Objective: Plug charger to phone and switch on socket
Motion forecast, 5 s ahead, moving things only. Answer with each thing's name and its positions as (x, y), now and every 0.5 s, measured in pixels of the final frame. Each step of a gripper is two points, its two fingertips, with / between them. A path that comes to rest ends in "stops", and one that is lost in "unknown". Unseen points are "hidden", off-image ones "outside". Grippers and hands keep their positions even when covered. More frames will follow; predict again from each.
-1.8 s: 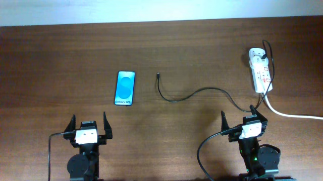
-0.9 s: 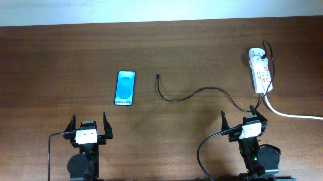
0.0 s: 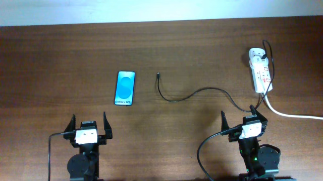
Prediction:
robot's left gripper: (75, 116)/(103, 113) (75, 116)/(103, 113) (75, 116)/(103, 113) (78, 114)/(106, 113) (82, 91)/(110, 94) (94, 81)/(119, 85) (94, 85)/(119, 89) (94, 85)/(119, 87) (98, 85)/(121, 86) (104, 76)/(128, 75) (113, 86)/(135, 86)
robot's right gripper: (223, 112)/(250, 106) (223, 112)/(250, 106) (223, 112)/(250, 106) (223, 112)/(250, 106) (223, 112)/(250, 106) (224, 109)/(251, 103) (227, 104)/(255, 97) (224, 97)/(252, 86) (223, 93)/(249, 88) (221, 88)/(247, 86) (215, 87)/(239, 86)

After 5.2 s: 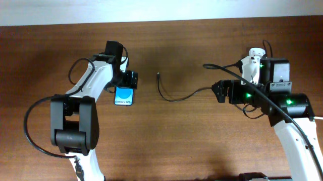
blue-screen Galaxy phone: (125, 88) (126, 88) (126, 88) (125, 84) (125, 77) (124, 71) (123, 69) (121, 69) (121, 69) (121, 72) (122, 73)
robot's left gripper: (114, 86)/(135, 86) (117, 87)/(136, 88) (117, 91)/(135, 89) (119, 90)/(134, 87) (117, 80)/(133, 76) (117, 73)/(133, 70) (112, 71)/(126, 62) (117, 75)/(128, 62) (118, 75)/(127, 61) (118, 79)/(127, 65) (119, 80)/(129, 66)
robot's right gripper: (213, 88)/(236, 87) (213, 87)/(236, 86) (213, 87)/(236, 86) (211, 88)/(234, 87) (211, 86)/(234, 86) (210, 81)/(232, 82) (183, 59)/(201, 60) (174, 55)/(191, 56) (169, 62)/(184, 62) (174, 65)/(189, 65) (162, 68)/(183, 67)

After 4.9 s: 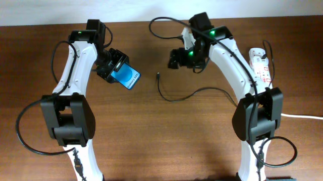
blue-screen Galaxy phone: (122, 73) (122, 73) (125, 73) (127, 71) (132, 70) (133, 70) (136, 72) (139, 72) (164, 56) (165, 24) (154, 19)
robot's left gripper: (119, 80)/(129, 66) (119, 80)/(129, 66) (121, 81)/(130, 66) (130, 79)/(134, 62) (133, 78)/(137, 60) (134, 78)/(137, 60) (137, 80)/(140, 62) (137, 80)/(141, 62) (134, 77)/(141, 60) (146, 39)/(148, 25) (147, 23)/(147, 8)
robot's right gripper: (168, 66)/(187, 66) (157, 72)/(177, 70) (157, 72)/(177, 70) (157, 72)/(177, 70) (181, 59)/(194, 60) (145, 63)/(159, 64) (138, 71)/(146, 72) (141, 72)/(142, 72) (171, 58)/(171, 58) (162, 23)/(162, 24) (152, 23)/(152, 23)

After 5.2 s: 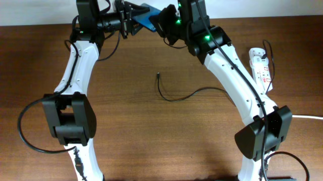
blue-screen Galaxy phone: (150, 18) (147, 19) (125, 36) (124, 41) (122, 40) (122, 40) (122, 40) (125, 42) (131, 46) (144, 48) (145, 47)
black charger cable: (225, 92) (225, 92) (225, 92) (225, 92) (225, 92) (225, 92) (225, 92) (225, 91) (225, 93) (217, 96) (216, 96)
robot's left gripper: (150, 20)/(149, 9) (150, 17)/(150, 16) (125, 31)/(125, 31) (122, 36)/(122, 35) (121, 36)/(121, 35) (121, 36)/(121, 35) (121, 36)/(121, 35) (124, 37)/(124, 36) (132, 41)/(132, 40) (145, 43)/(145, 42) (146, 40)/(146, 40)
robot's right gripper: (151, 22)/(151, 22) (151, 25)/(155, 31) (173, 51)/(184, 53) (159, 66)/(168, 65) (160, 71)/(168, 72) (155, 80)/(160, 81) (157, 81)/(158, 81) (165, 73)/(165, 73) (171, 80)/(171, 80) (156, 84)/(156, 84) (151, 85)/(152, 85)

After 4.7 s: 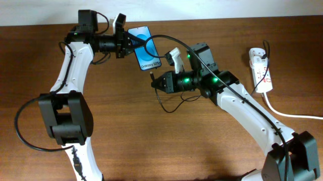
blue-screen Galaxy phone: (145, 48) (145, 46) (144, 47) (145, 47) (145, 47) (145, 54) (145, 65) (145, 77) (145, 79) stops
robot's left gripper: (145, 43)/(145, 42) (146, 40)/(146, 40) (145, 41)/(145, 41) (145, 42)/(145, 41) (145, 42)/(145, 41) (149, 43)/(149, 43) (150, 61)/(150, 61) (147, 75)/(147, 75) (140, 78)/(148, 74) (118, 74)/(132, 71) (96, 41)/(121, 38)
robot's right gripper: (153, 85)/(153, 85) (153, 83)/(153, 83) (154, 81)/(154, 81) (154, 81)/(154, 81) (153, 81)/(153, 81) (153, 80)/(155, 80) (188, 74)/(194, 76) (190, 74)/(196, 75) (190, 75)/(197, 76) (192, 76)/(199, 77) (267, 64)/(274, 68)

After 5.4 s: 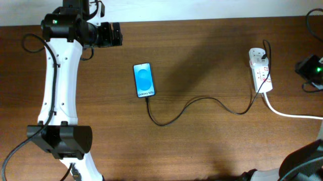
robot's right gripper: (297, 64)/(304, 70) (279, 74)/(285, 79) (267, 70)/(273, 75) (267, 68)/(273, 73) (266, 68)/(272, 73) (265, 70)/(271, 74) (284, 50)/(294, 56) (239, 93)/(266, 90) (238, 83)/(268, 76) (228, 108)/(254, 107) (227, 109)/(253, 108)

